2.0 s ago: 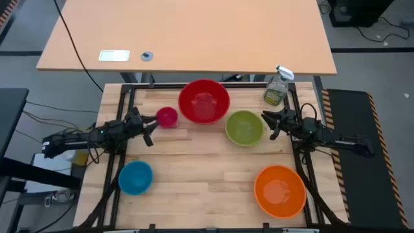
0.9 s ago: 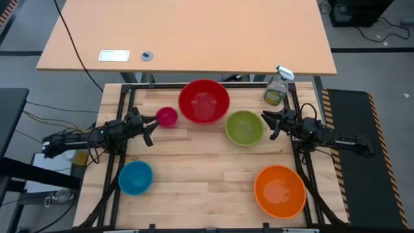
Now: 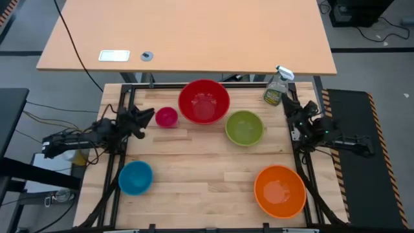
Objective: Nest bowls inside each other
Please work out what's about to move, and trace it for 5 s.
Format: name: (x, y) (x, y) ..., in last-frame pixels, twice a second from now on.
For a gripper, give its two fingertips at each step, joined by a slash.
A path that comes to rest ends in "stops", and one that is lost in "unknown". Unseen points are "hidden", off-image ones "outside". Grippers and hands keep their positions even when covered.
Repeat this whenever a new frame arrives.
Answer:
orange bowl: (280, 192) (280, 192) (280, 192) (280, 192) (280, 192) (280, 192) (280, 192) (279, 195) (253, 174) (217, 140) (203, 107)
robot's left gripper: (154, 109)/(154, 112) (152, 108)/(152, 110) (154, 102)/(155, 103) (162, 96)/(167, 100) (164, 96)/(168, 100) (164, 96)/(168, 100) (164, 96)/(168, 100) (165, 97)/(169, 102) (165, 109)/(169, 114) stops
robot's right gripper: (282, 95)/(282, 94) (287, 91)/(286, 91) (268, 112)/(268, 111) (283, 157)/(282, 151) (279, 167)/(277, 160) (277, 171)/(276, 164) (278, 172)/(278, 168) (277, 172)/(277, 172) (256, 154)/(256, 153) (222, 123)/(222, 123) (213, 94)/(214, 94)

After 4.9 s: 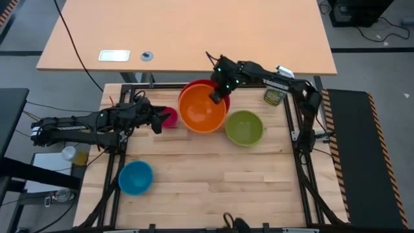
orange bowl: (202, 108) (204, 104) stops
green bowl: (245, 128) (245, 128) (245, 128) (245, 128) (245, 128) (245, 128) (242, 127) (230, 119) (218, 112) (210, 107) (207, 104)
robot's right gripper: (214, 97)/(214, 97) (218, 88)/(218, 87) (218, 89)/(220, 88) (221, 84)/(224, 81) (232, 98)/(234, 94) (244, 113)/(248, 109) (247, 119)/(250, 115) (248, 118)/(248, 118) (238, 120)/(238, 119) (212, 89)/(212, 88) (214, 91)/(214, 91)

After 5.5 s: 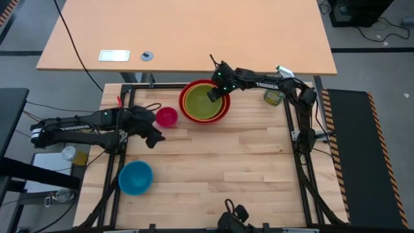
blue bowl: (136, 178) (136, 178) (136, 178) (136, 178) (136, 178) (135, 180) (156, 170) (188, 146) (209, 113) (206, 105) (205, 102)
robot's left gripper: (162, 134)/(165, 139) (160, 134)/(162, 140) (153, 144)/(154, 152) (144, 159)/(140, 167) (144, 160)/(141, 167) (143, 164)/(143, 164) (155, 160)/(155, 160) (186, 131)/(186, 131) (201, 96)/(201, 96) (195, 92)/(196, 92) (196, 91)/(199, 95)
robot's right gripper: (212, 95)/(215, 93) (209, 87)/(215, 83) (213, 79)/(218, 73) (214, 79)/(219, 72) (211, 79)/(216, 73) (211, 79)/(215, 73) (218, 81)/(222, 75) (231, 93)/(234, 88) (249, 111)/(252, 107) (245, 121)/(248, 117) (244, 122)/(247, 118)

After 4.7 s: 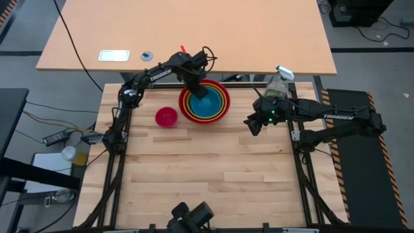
small pink bowl: (166, 117) (166, 117) (166, 117) (167, 117) (168, 116) (169, 116) (169, 116) (168, 118) (170, 110) (185, 97) (197, 98)
robot's left gripper: (196, 93)/(197, 94) (196, 87)/(199, 91) (173, 82)/(177, 86) (160, 107)/(164, 111) (157, 113)/(161, 117) (158, 113)/(161, 117) (157, 114)/(162, 117) (162, 116)/(162, 116) (161, 106)/(162, 106) (174, 88)/(174, 88) (197, 88)/(198, 89)
robot's right gripper: (244, 122)/(247, 118) (244, 121)/(247, 117) (243, 117)/(247, 114) (243, 117)/(246, 113) (243, 117)/(246, 114) (243, 117)/(246, 114) (242, 116)/(246, 113) (241, 116)/(245, 112) (241, 114)/(245, 111) (245, 110)/(249, 107) (245, 110)/(248, 107)

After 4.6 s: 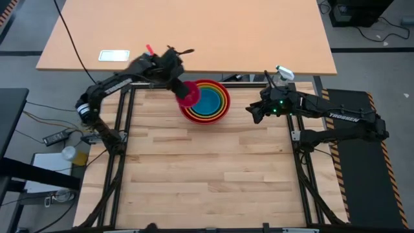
small pink bowl: (188, 94) (200, 99) (204, 102) stops
robot's left gripper: (180, 88)/(180, 88) (198, 91)/(198, 91) (198, 95)/(201, 98) (198, 89)/(202, 95) (178, 97)/(181, 102) (165, 105)/(167, 109) (158, 109)/(160, 111) (158, 111)/(161, 116) stops
robot's right gripper: (246, 109)/(250, 106) (245, 110)/(248, 107) (243, 107)/(246, 104) (256, 104)/(258, 101) (264, 106)/(266, 104) (266, 110)/(266, 109) (265, 112)/(265, 111) (262, 118)/(264, 115) stops

